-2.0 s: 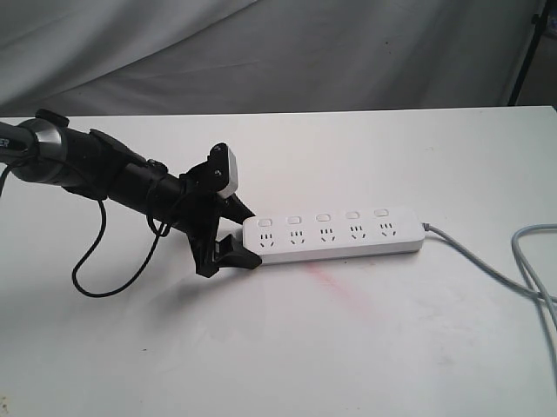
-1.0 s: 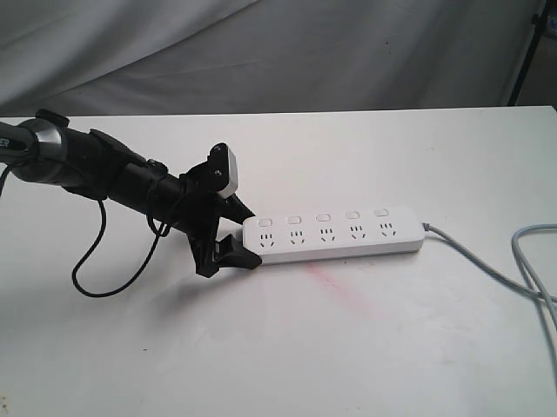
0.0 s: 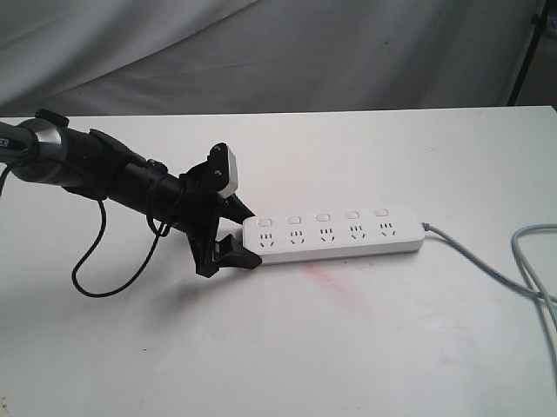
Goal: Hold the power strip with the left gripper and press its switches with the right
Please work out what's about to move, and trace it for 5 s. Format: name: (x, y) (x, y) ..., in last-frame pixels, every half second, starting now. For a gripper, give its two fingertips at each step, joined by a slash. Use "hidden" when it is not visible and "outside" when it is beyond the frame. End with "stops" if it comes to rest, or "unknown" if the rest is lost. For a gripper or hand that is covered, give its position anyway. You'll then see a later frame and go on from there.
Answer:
left gripper: (255, 216)/(262, 261) (255, 216)/(262, 261) (255, 216)/(262, 261) (255, 216)/(262, 261) (255, 216)/(262, 261) (255, 216)/(262, 261) (250, 209)/(259, 267) (257, 184)/(265, 239) (251, 182)/(245, 195) (244, 142)/(238, 154) (239, 118)/(234, 130)

